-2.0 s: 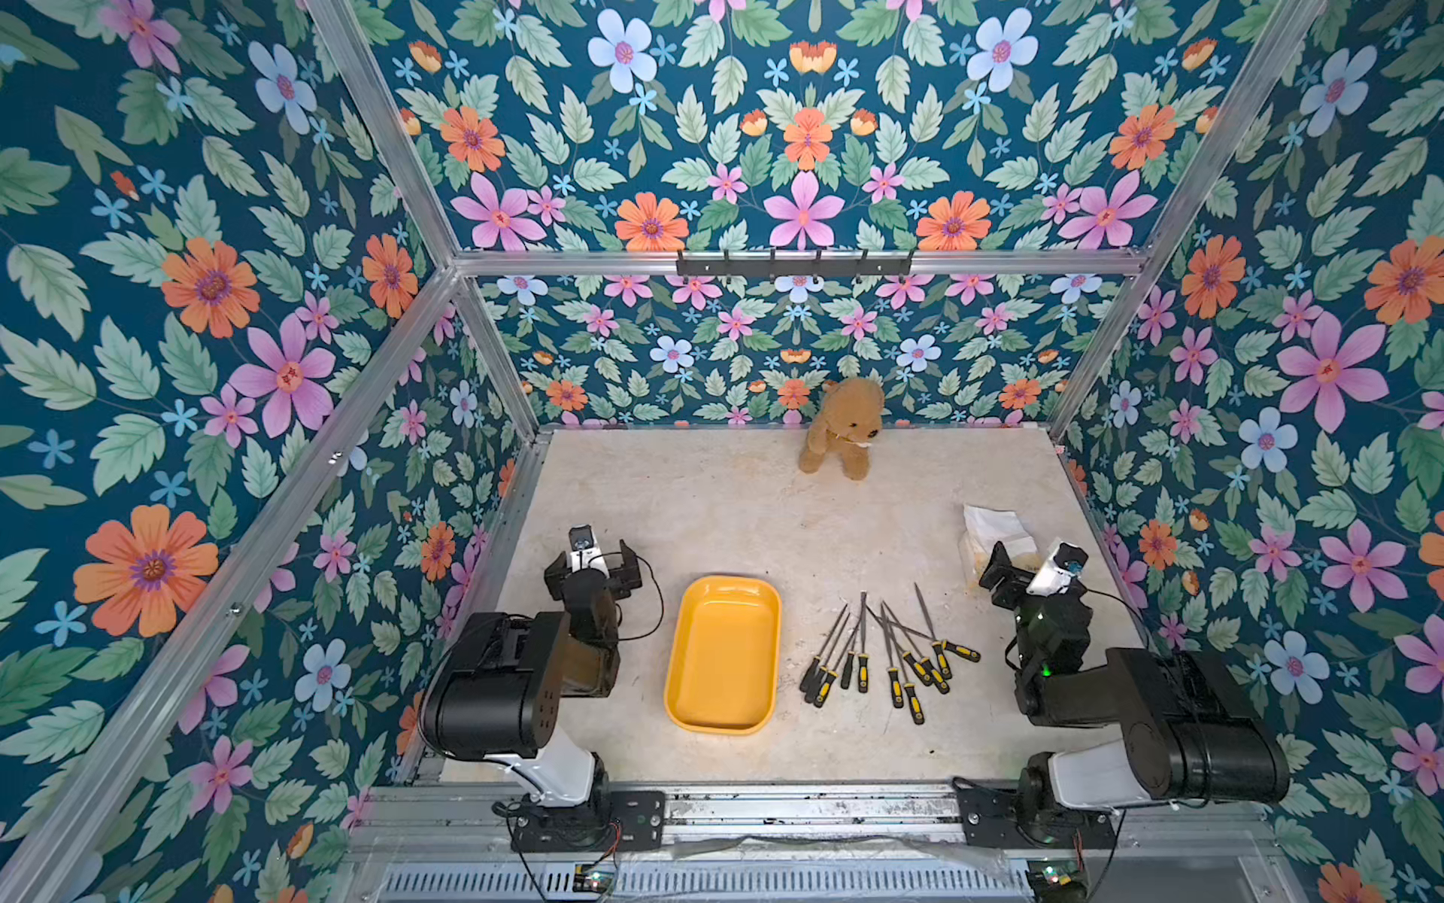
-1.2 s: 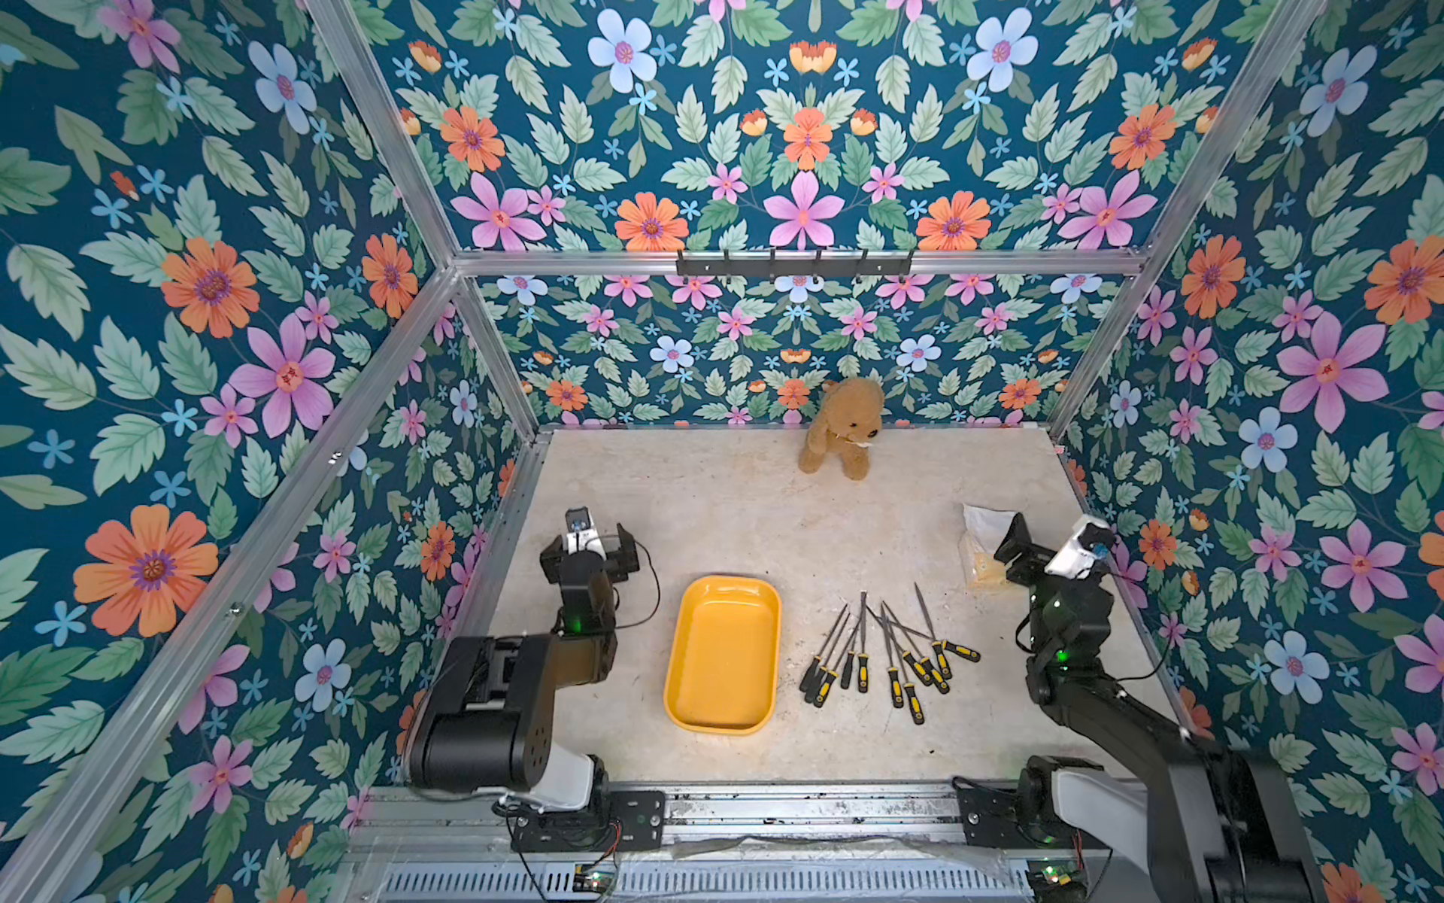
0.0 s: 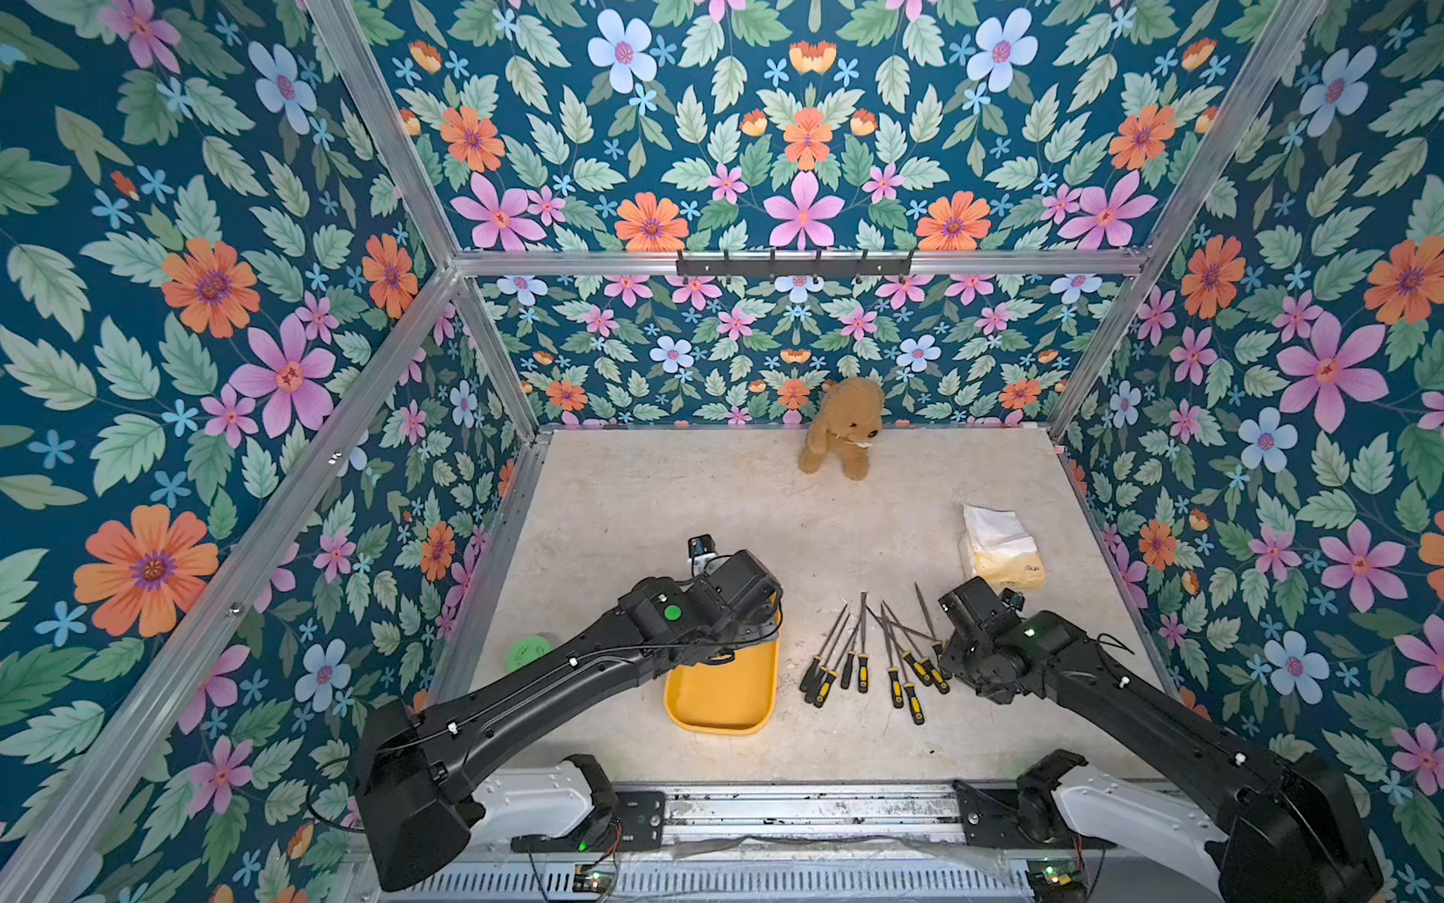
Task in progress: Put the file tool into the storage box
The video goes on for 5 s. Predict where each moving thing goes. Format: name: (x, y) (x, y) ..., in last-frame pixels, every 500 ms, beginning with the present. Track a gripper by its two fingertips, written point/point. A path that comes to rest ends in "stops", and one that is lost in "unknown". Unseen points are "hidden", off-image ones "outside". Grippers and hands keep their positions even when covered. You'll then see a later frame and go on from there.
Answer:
file with black-yellow handle: (932, 630) (932, 630) (934, 630) (941, 578) (898, 614) (848, 604) (799, 594) (749, 585) (727, 617) (706, 649) (688, 675)
left gripper: (722, 619)/(772, 614) (722, 621)/(772, 616) (715, 616)/(765, 612) (736, 573)/(774, 587) (837, 515)/(869, 537) (807, 518)/(829, 537) (777, 522)/(789, 537) (747, 526)/(749, 537) (725, 566)/(730, 573) (703, 605)/(710, 608) (685, 631)/(699, 631)
right gripper: (941, 666)/(984, 682) (934, 666)/(970, 675) (932, 659)/(950, 664) (932, 612)/(945, 614) (889, 652)/(900, 659) (875, 635)/(894, 646) (862, 618)/(888, 632) (848, 600)/(882, 619) (869, 627)/(906, 644) (890, 654)/(929, 669) (905, 681)/(945, 694)

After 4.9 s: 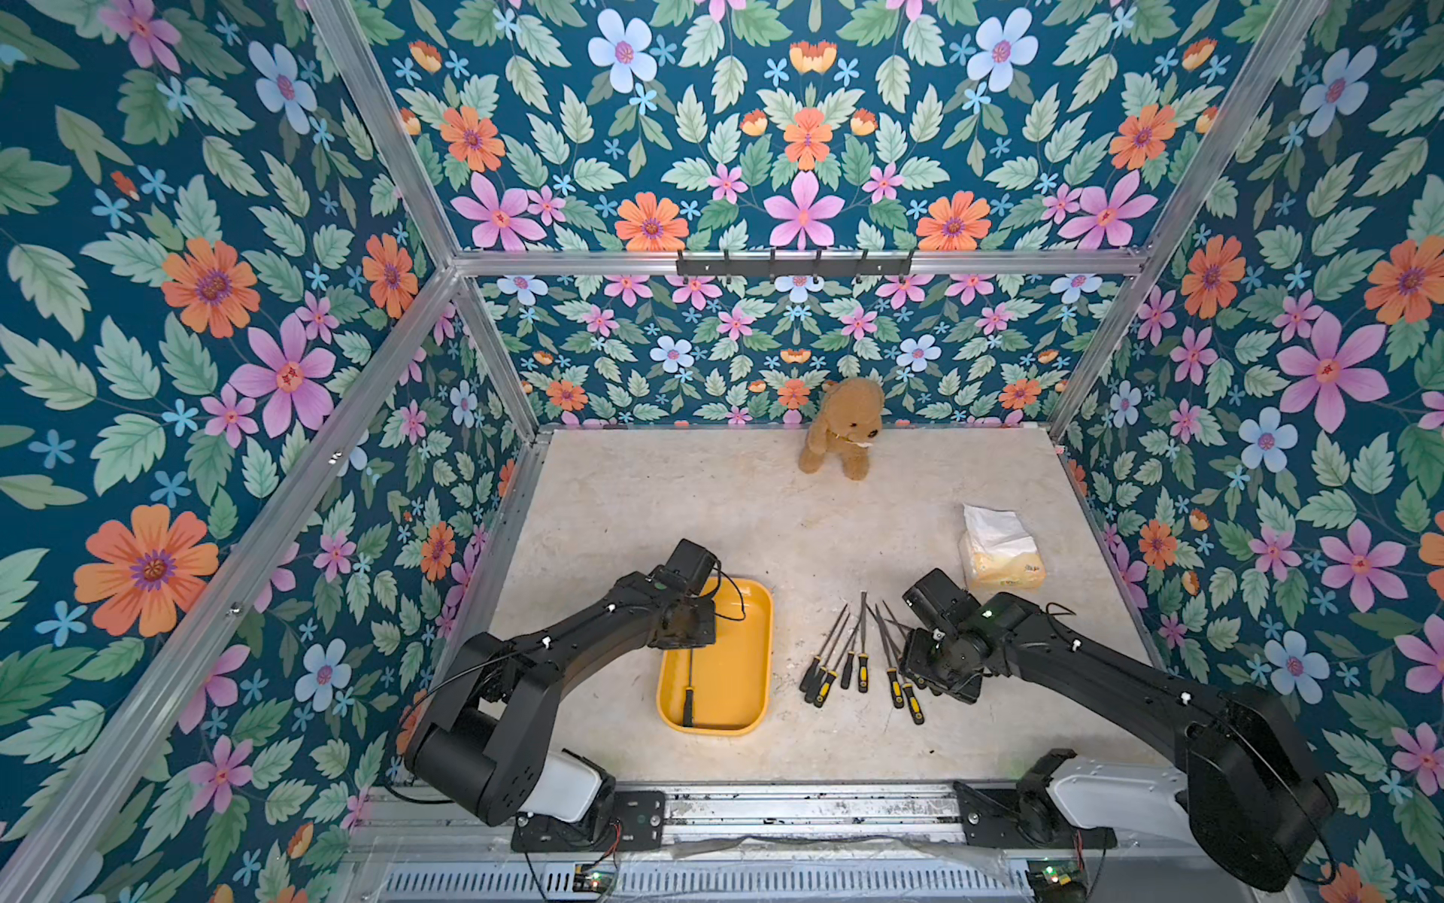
file with black-yellow handle: (905, 673) (905, 673) (909, 673) (892, 641) (875, 610) (839, 618) (796, 628) (719, 657) (696, 673) stops
file with black-yellow handle: (891, 657) (891, 657) (884, 652) (883, 651) (882, 650) (882, 650) (882, 650) (882, 650) (882, 650) (887, 650) (873, 634)
file with black-yellow handle: (898, 646) (898, 646) hidden hidden hidden hidden hidden (932, 650) stops
left gripper: (686, 637)/(695, 637) (681, 610)/(713, 607) (681, 610)/(713, 607) (730, 573)/(755, 582) (778, 537)/(797, 558) (800, 554)/(812, 565) (790, 570)/(797, 573) (714, 606)/(722, 606) (692, 628)/(701, 628) (685, 620)/(713, 619) (722, 573)/(749, 581)
right gripper: (907, 675)/(948, 689) (898, 704)/(936, 718) (907, 704)/(923, 707) (888, 682)/(902, 684) (869, 659)/(882, 661) (835, 663)/(847, 667) (809, 660)/(835, 669) (849, 650)/(883, 665) (872, 668)/(908, 680) (880, 674)/(901, 679) (869, 666)/(884, 668)

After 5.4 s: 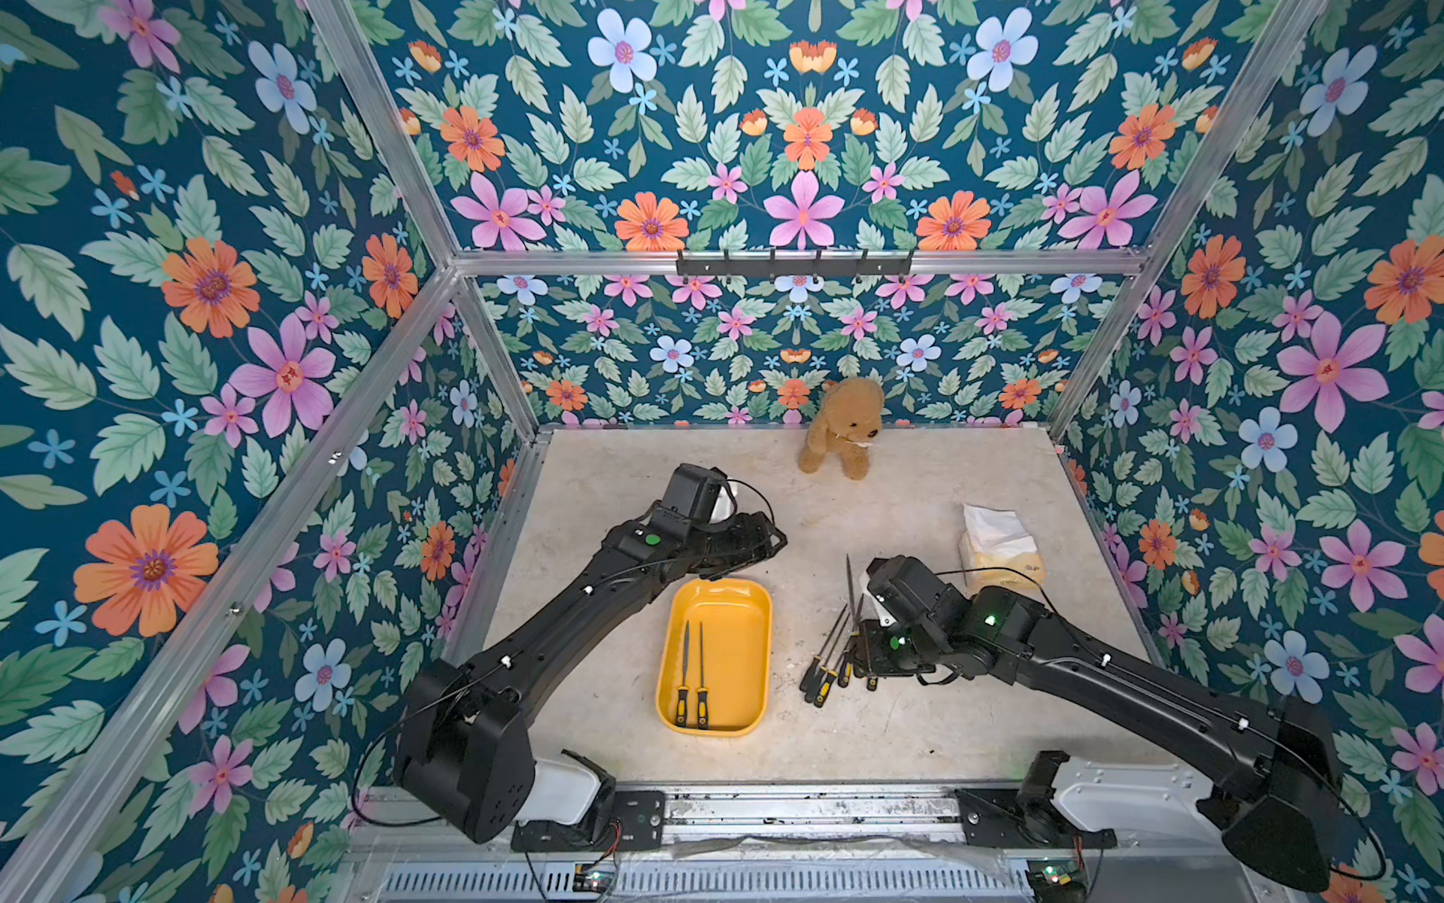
file with black-yellow handle: (855, 614) (808, 630) (760, 629) (724, 651) (712, 674) stops
file with black-yellow handle: (871, 643) (871, 643) (871, 643) (871, 643) (871, 643) (871, 643) (856, 630) (808, 632) (762, 638) (735, 658) (729, 680)
left gripper: (767, 521)/(787, 542) (791, 551)/(808, 564) (754, 570)/(763, 573) (720, 599)/(728, 599) (708, 626)/(717, 626) (699, 620)/(724, 618) (730, 555)/(753, 567) (769, 555)/(784, 570) (757, 579)/(768, 585) (731, 607)/(741, 607) (722, 634)/(738, 633)
right gripper: (853, 655)/(866, 657) (805, 661)/(818, 663) (815, 639)/(842, 649) (847, 642)/(882, 656) (861, 661)/(895, 671) (862, 666)/(885, 671) (851, 664)/(865, 667) (803, 667)/(817, 669) (799, 647)/(824, 655) (822, 645)/(857, 657) (830, 666)/(866, 675)

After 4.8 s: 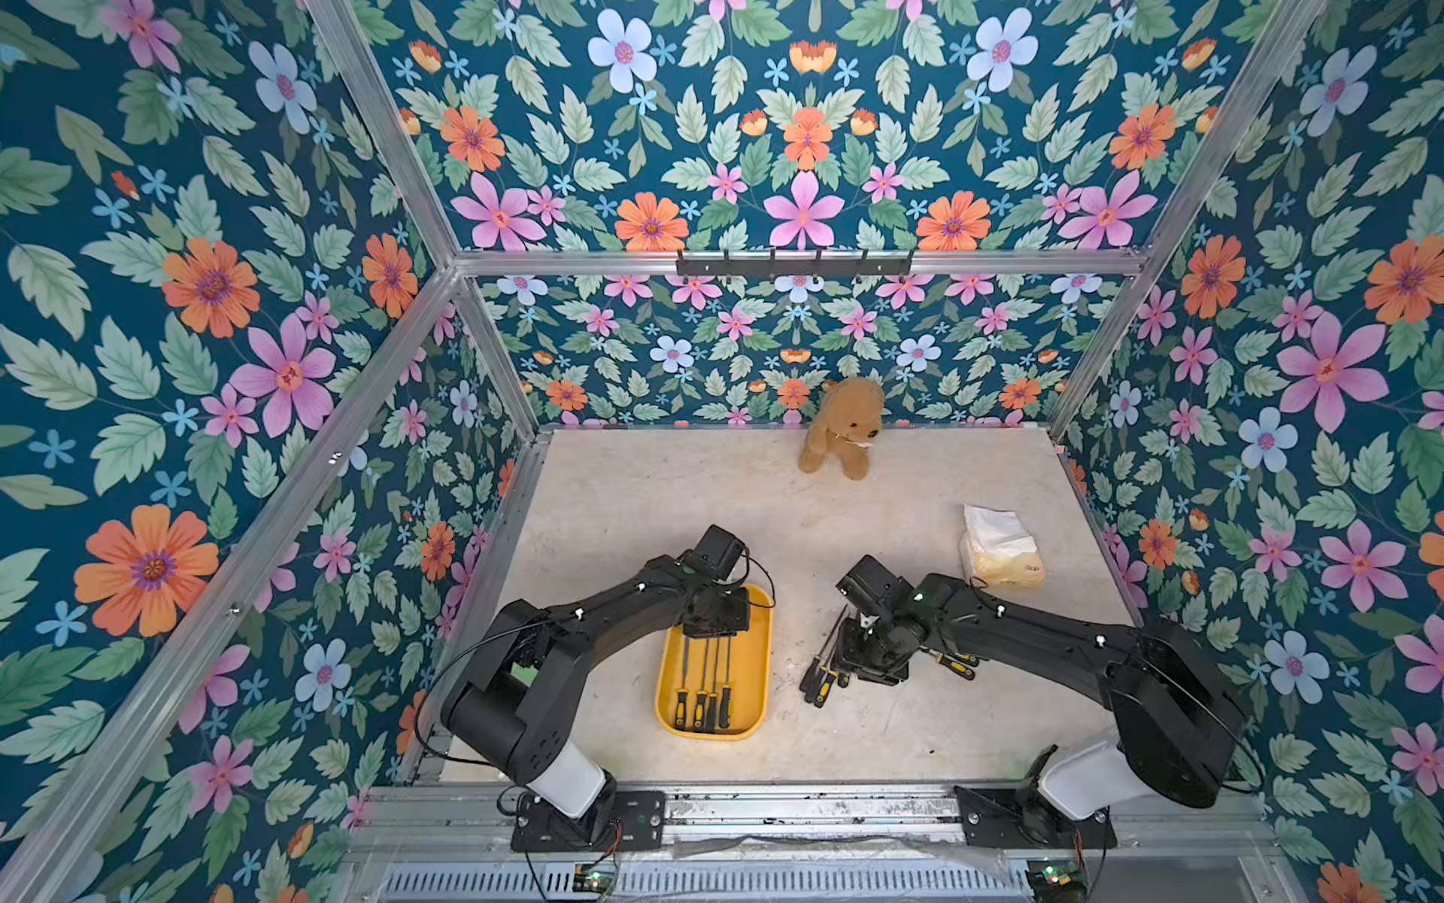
file with black-yellow handle: (853, 643) (848, 641) (847, 638) (845, 637) (844, 637) (851, 635) (835, 632) (806, 631) (782, 642) (720, 666) (713, 678)
left gripper: (724, 630)/(733, 630) (720, 639)/(742, 637) (728, 595)/(755, 591) (733, 578)/(763, 573) (732, 580)/(762, 575) (729, 584)/(758, 579) (753, 578)/(777, 583) (785, 573)/(801, 588) (772, 596)/(781, 598) (716, 620)/(725, 620) (709, 638)/(718, 638)
right gripper: (833, 661)/(869, 673) (828, 670)/(862, 677) (849, 661)/(876, 669) (841, 656)/(870, 664) (822, 654)/(855, 660) (836, 655)/(858, 659) (828, 660)/(843, 662) (801, 664)/(814, 666) (795, 661)/(812, 666) (808, 646)/(843, 659) (811, 665)/(847, 674)

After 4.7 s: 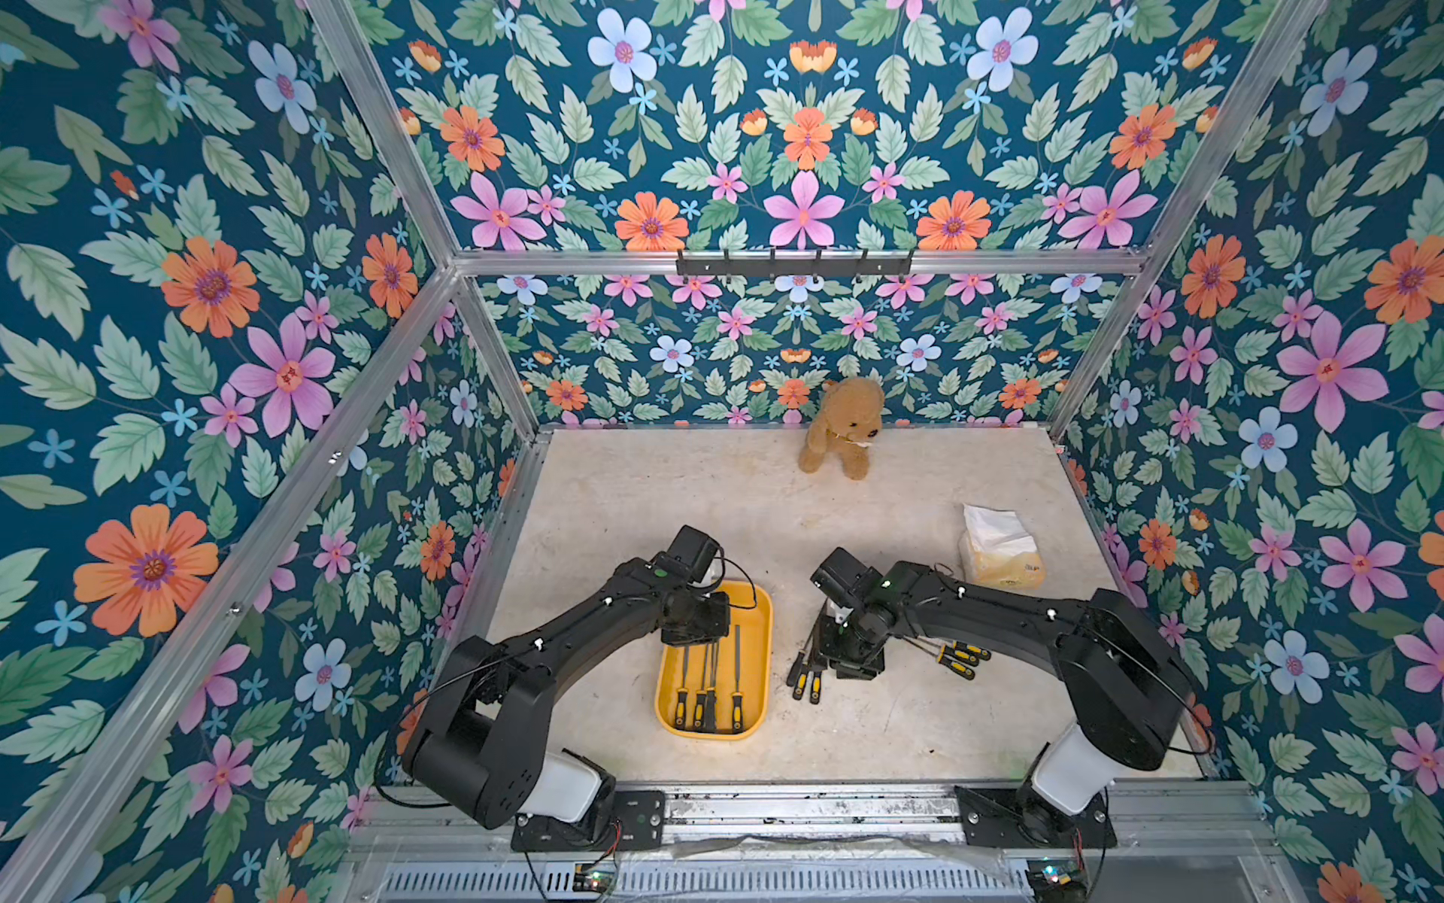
file with black-yellow handle: (819, 655) (821, 655) (824, 656) (829, 635) (817, 628) (802, 633) (788, 638) (733, 651) (691, 669) (684, 682) (687, 682)
left gripper: (708, 632)/(718, 632) (710, 642)/(719, 642) (704, 635)/(726, 632) (729, 584)/(754, 595) (769, 561)/(790, 582) (783, 570)/(801, 588) (777, 586)/(788, 593) (726, 608)/(734, 609) (687, 633)/(696, 633) (677, 646)/(695, 646) (680, 619)/(705, 616)
right gripper: (815, 657)/(851, 668) (808, 670)/(844, 678) (812, 679)/(836, 683) (822, 670)/(837, 672) (812, 663)/(826, 665) (798, 665)/(811, 667) (785, 670)/(798, 672) (793, 651)/(819, 659) (808, 654)/(844, 665) (799, 673)/(835, 680) (793, 673)/(820, 678)

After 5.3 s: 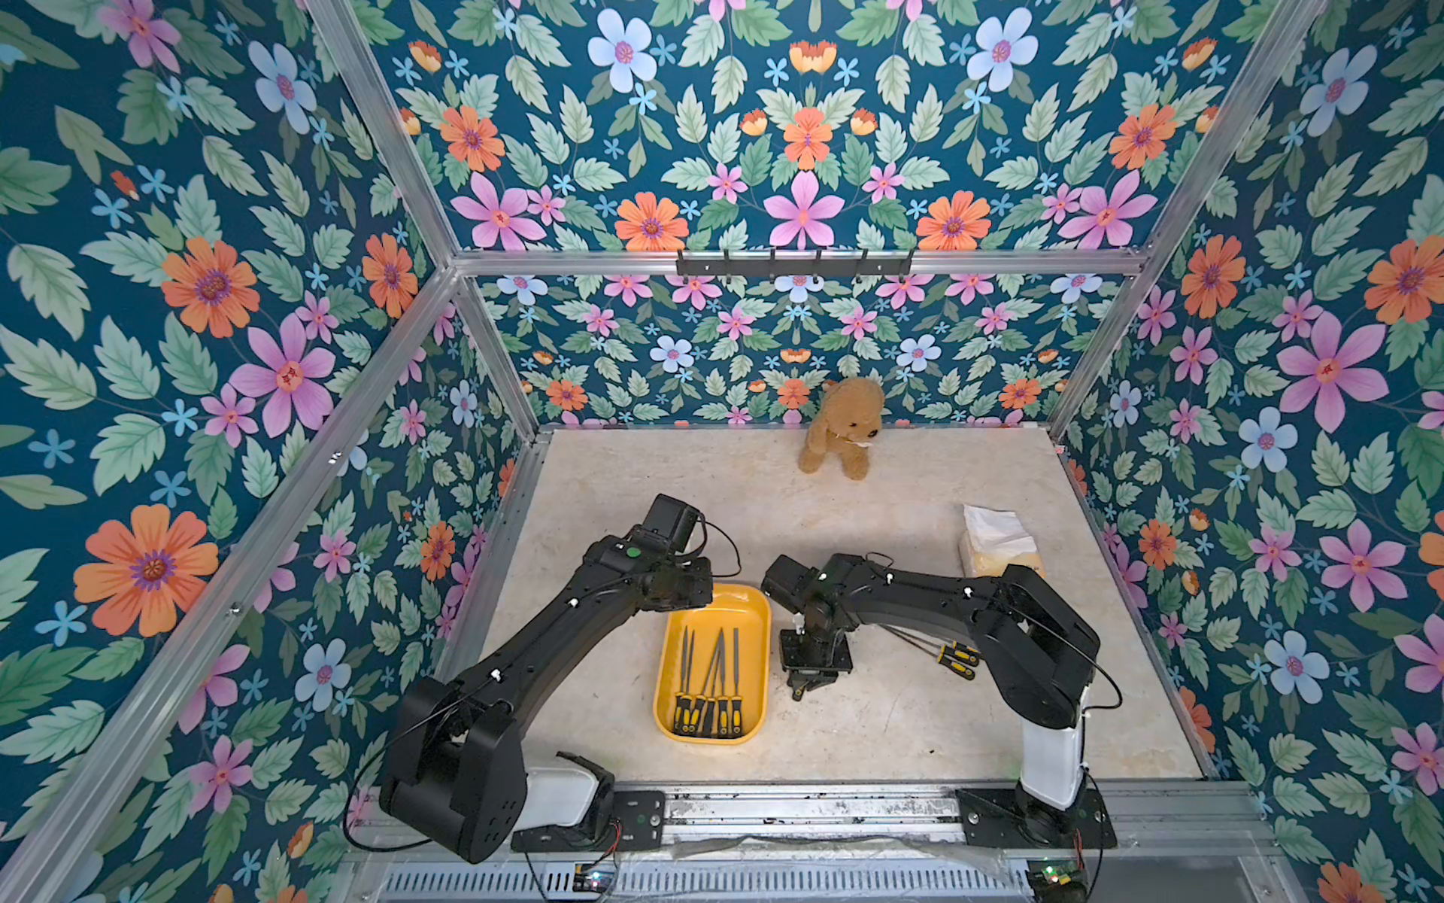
file with black-yellow handle: (805, 655) (830, 661) (839, 661) (839, 661) (840, 659) (836, 647) (828, 637) (821, 639) (767, 644) (696, 656) (688, 673)
left gripper: (681, 605)/(711, 600) (685, 603)/(714, 597) (716, 580)/(742, 586) (745, 562)/(768, 582) (743, 567)/(766, 587) (766, 562)/(789, 582) (803, 559)/(825, 580) (806, 575)/(822, 588) (759, 596)/(768, 597) (690, 610)/(699, 610) (684, 628)/(693, 628)
right gripper: (790, 673)/(812, 677) (819, 683)/(834, 685) (828, 685)/(844, 687) (827, 685)/(844, 688) (829, 685)/(847, 687) (833, 684)/(848, 686) (829, 680)/(843, 682) (819, 679)/(833, 681) (796, 658)/(818, 662) (782, 637)/(817, 644) (781, 648)/(817, 655)

